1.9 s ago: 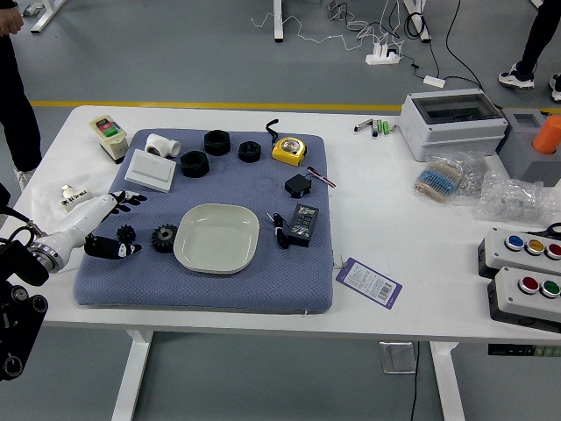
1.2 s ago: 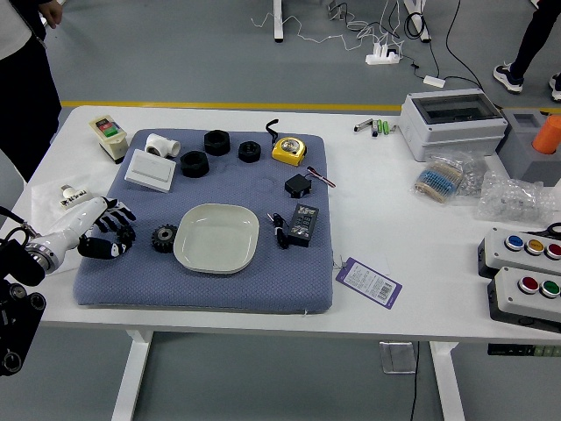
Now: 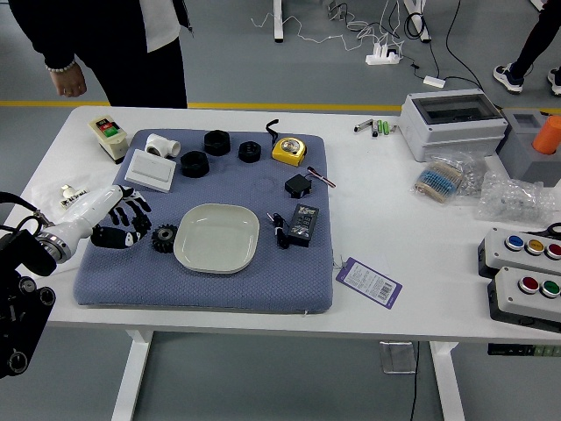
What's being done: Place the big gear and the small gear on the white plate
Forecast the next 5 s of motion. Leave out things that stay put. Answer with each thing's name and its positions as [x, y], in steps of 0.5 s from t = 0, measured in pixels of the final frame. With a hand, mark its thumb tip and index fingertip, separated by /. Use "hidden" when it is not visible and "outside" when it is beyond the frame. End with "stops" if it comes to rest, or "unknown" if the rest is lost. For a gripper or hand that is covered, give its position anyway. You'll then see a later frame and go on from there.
small black gear: [141, 224] [187, 207] [205, 231] [209, 238] stops
big black gear: [165, 239] [165, 239] [165, 239] [165, 239] [165, 239] [165, 239] [165, 239] [165, 239] [164, 240] [162, 232] [168, 216]
white and black robot hand: [139, 236]/[150, 210] [182, 220]/[197, 195] [202, 243]/[216, 218] [204, 242]/[216, 192] [167, 228]/[185, 185] [158, 242]/[181, 199] [162, 251]/[183, 206] [165, 257]/[182, 216] [165, 257]/[178, 225] [163, 246]/[174, 217] [168, 231]/[179, 202]

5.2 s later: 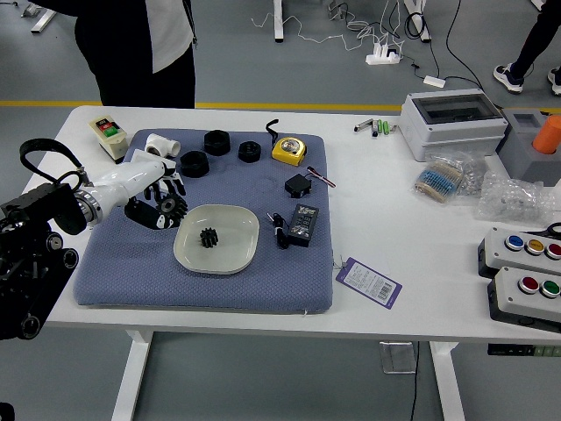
small black gear: [209, 238] [209, 238] hidden [197, 239] stops
big black gear: [173, 208] [215, 220] [231, 235] [223, 244] stops
white and black robot hand: [172, 223]/[184, 194] [212, 237]/[228, 208] [232, 253]/[246, 224] [224, 260]/[237, 231] [225, 254]/[241, 222] [227, 227]/[243, 189] [181, 192]/[177, 152] [119, 195]/[115, 158] [64, 215]/[78, 187] [80, 177]/[126, 182] [79, 172]/[124, 175]

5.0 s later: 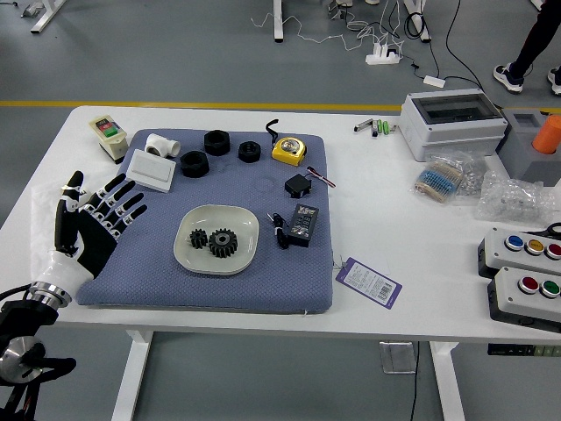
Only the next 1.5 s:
white and black robot hand: [79, 172]/[124, 175] [67, 167]/[112, 168] [57, 163]/[99, 164] [61, 167]/[92, 168]

